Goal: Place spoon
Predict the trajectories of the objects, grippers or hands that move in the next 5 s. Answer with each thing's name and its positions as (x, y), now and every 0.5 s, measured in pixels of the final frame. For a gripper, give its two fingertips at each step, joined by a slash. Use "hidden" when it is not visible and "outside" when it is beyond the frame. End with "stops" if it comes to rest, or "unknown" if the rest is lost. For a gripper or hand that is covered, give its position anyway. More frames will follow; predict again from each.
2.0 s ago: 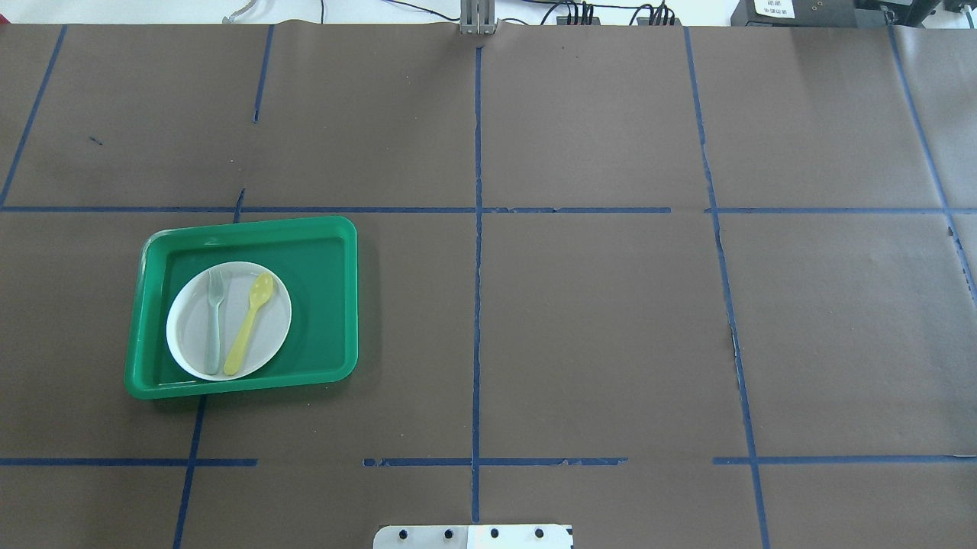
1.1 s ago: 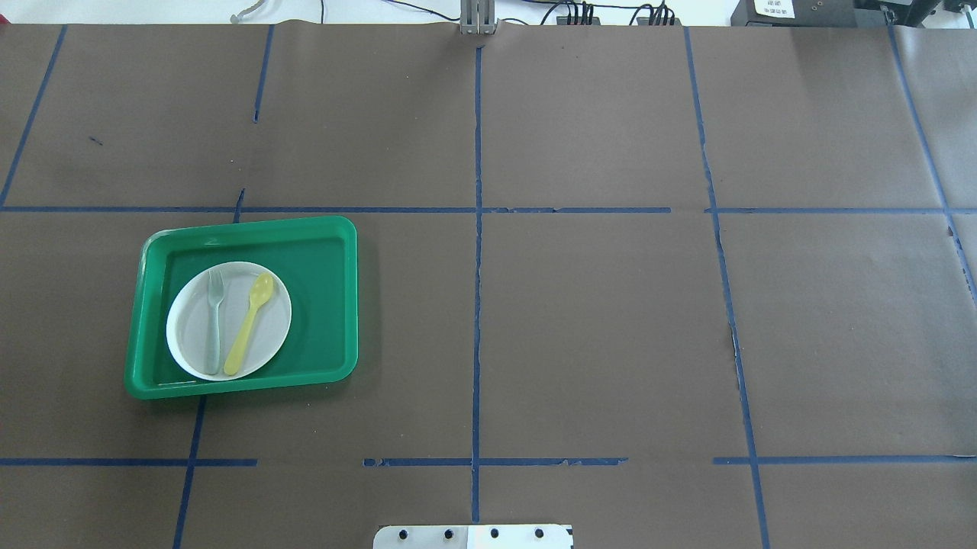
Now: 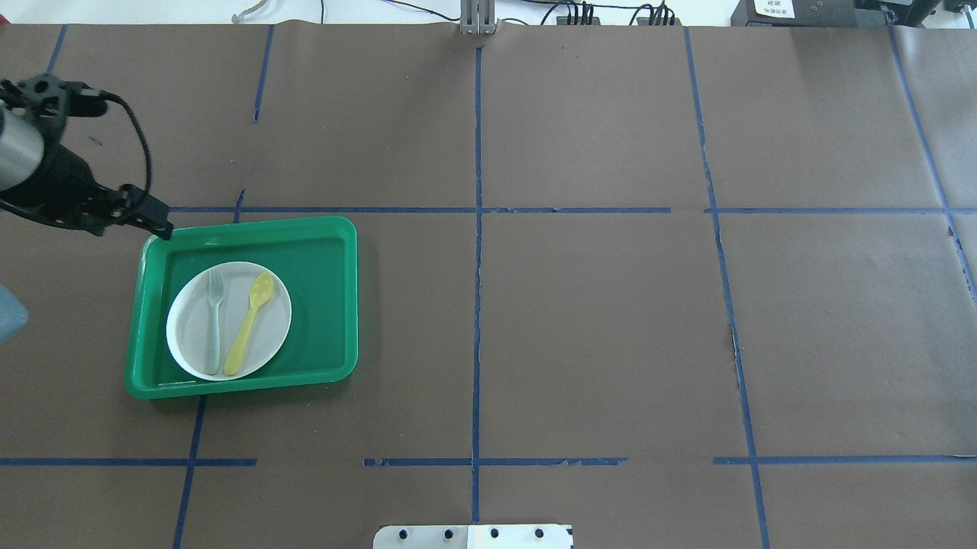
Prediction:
yellow plastic spoon: (250, 320) (250, 320) (250, 320) (250, 320) (250, 320) (250, 320) (250, 320) (253, 320) (249, 319) (249, 315) (268, 298)
robot's left gripper: (102, 228)/(164, 232) (198, 266)/(254, 270) (218, 286)/(270, 290) (229, 301)/(271, 305) (233, 314)/(273, 318) (237, 316)/(271, 320) (239, 318)/(269, 321) (244, 320)/(266, 323) (251, 321)/(260, 322) (243, 315)/(253, 316) (231, 285)/(242, 286)

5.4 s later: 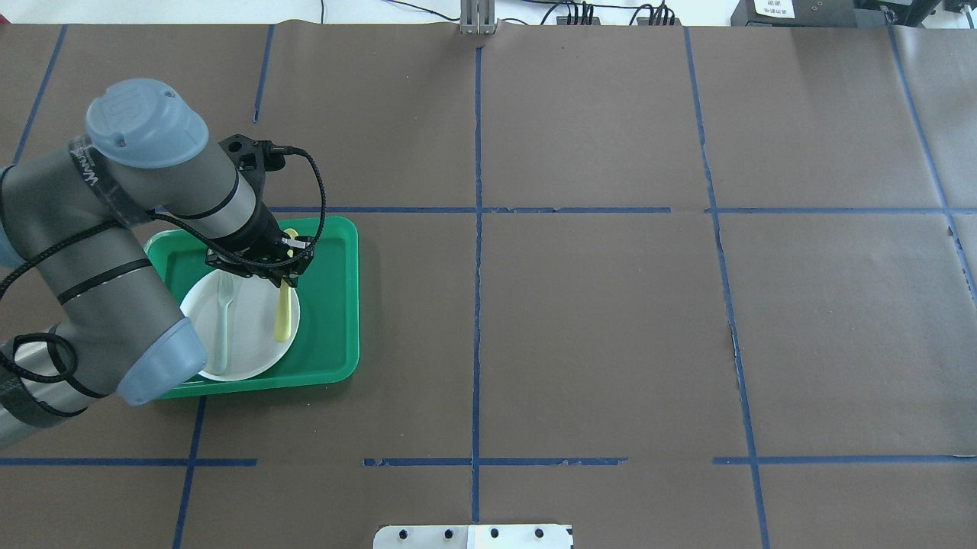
yellow plastic spoon: (285, 284) (304, 286) (313, 301) (319, 312) stops
robot's left gripper: (282, 283)/(292, 283) (302, 286)/(312, 285) (310, 304)/(320, 304) (314, 312)/(325, 311) (284, 290)/(335, 288) (208, 196)/(272, 196) (35, 103)/(106, 113) outside outside outside outside

